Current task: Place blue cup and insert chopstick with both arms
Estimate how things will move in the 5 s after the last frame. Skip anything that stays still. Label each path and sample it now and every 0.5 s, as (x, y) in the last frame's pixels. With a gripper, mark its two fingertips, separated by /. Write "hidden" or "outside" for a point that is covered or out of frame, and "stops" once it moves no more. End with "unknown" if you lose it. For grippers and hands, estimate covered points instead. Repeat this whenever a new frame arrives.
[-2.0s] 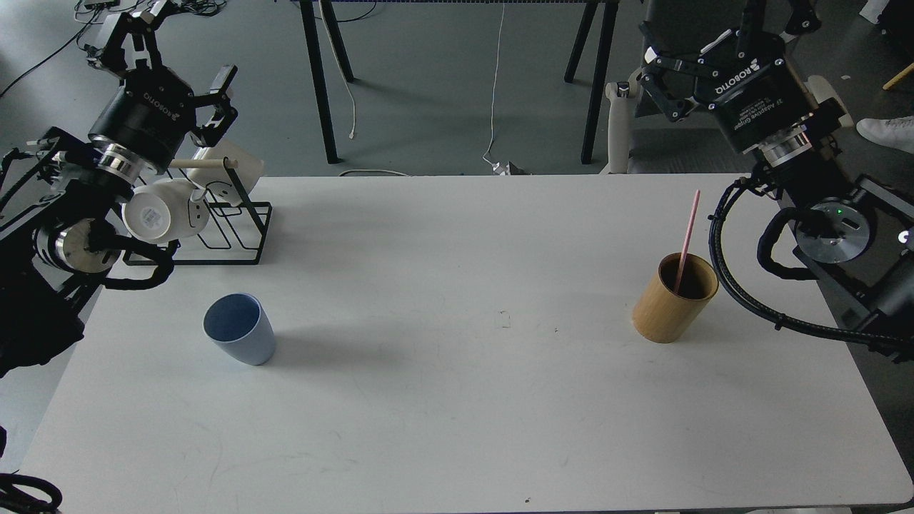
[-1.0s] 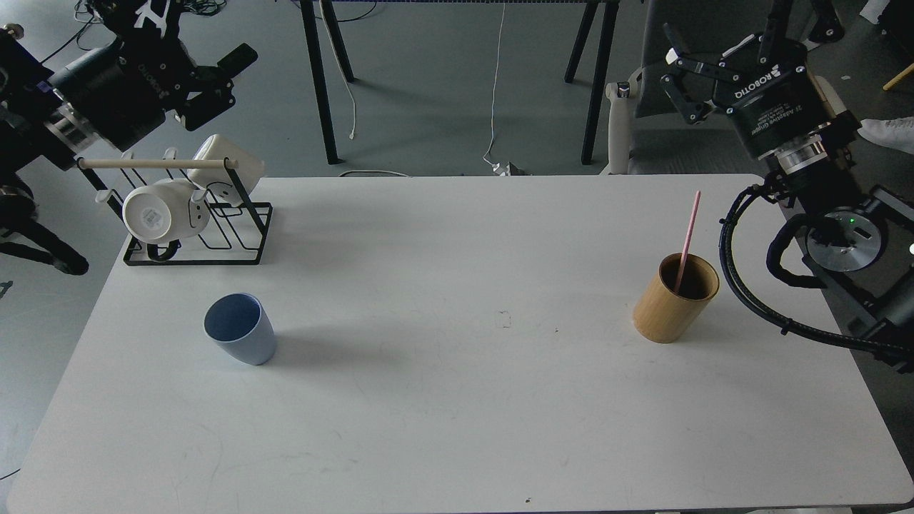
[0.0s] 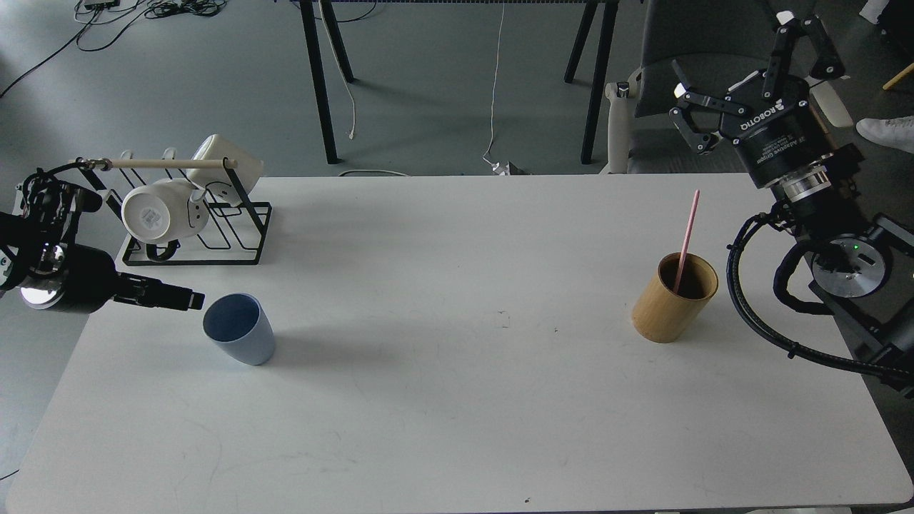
blue cup: (240, 328) (240, 328) (240, 328) (237, 328) (320, 273) (409, 261) (430, 289) stops
robot's left gripper: (194, 301)/(145, 292) (211, 305)/(163, 296) (223, 318)/(191, 312) (215, 313)/(214, 313) (267, 268)/(266, 268) (395, 238)/(395, 238) (415, 267)/(413, 266) (414, 279)/(404, 271) (423, 217)/(382, 211) (419, 56)/(405, 101) (382, 32)/(390, 90)
robot's right gripper: outside/(678, 56) (759, 10)/(682, 67) (758, 21)/(683, 76) (758, 31)/(684, 85) (787, 17)/(708, 71) outside/(760, 42) (841, 3)/(752, 54) (840, 4)/(752, 55) outside/(824, 4) (853, 19)/(853, 58) (739, 186)/(768, 196)

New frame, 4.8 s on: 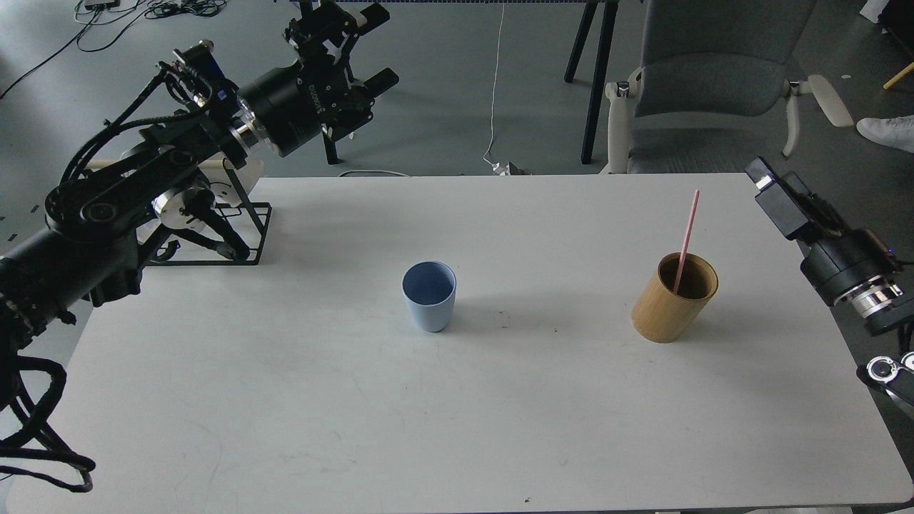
pink chopstick: (683, 260) (683, 260) (682, 260) (677, 261) (673, 261) (673, 255) (701, 220) (641, 165) (536, 161) (470, 201) (449, 232)
robot's left gripper: (385, 21)/(393, 79) (382, 46)/(390, 102) (379, 67)/(387, 121) (378, 68)/(386, 122) (377, 71)/(385, 125) (371, 73)/(381, 127) (366, 75)/(377, 129) (358, 91)/(370, 144) (316, 131)/(327, 180) (315, 139)/(326, 188) (315, 139)/(325, 189)
robot's right gripper: (753, 160)/(782, 173) (693, 209)/(717, 215) (674, 211)/(695, 216) (659, 211)/(675, 215) (665, 212)/(672, 213) (672, 207)/(676, 208) (712, 174)/(715, 175) (768, 52)/(770, 53) (543, 92)/(545, 91) (460, 155)/(462, 153) (438, 186)/(441, 184)

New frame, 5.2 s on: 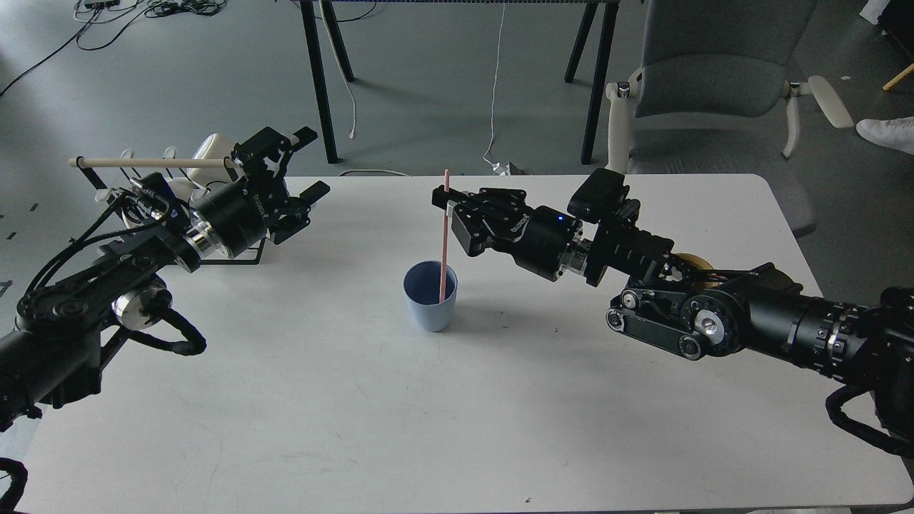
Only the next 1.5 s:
pink chopstick: (444, 241) (437, 257) stops
robot's left gripper: (314, 140)/(325, 189) (312, 137)/(323, 186) (301, 120)/(315, 170) (241, 40)/(280, 97)
robot's right gripper: (433, 197)/(438, 194) (416, 206)/(446, 185) outside/(573, 29) (669, 23)/(618, 89)

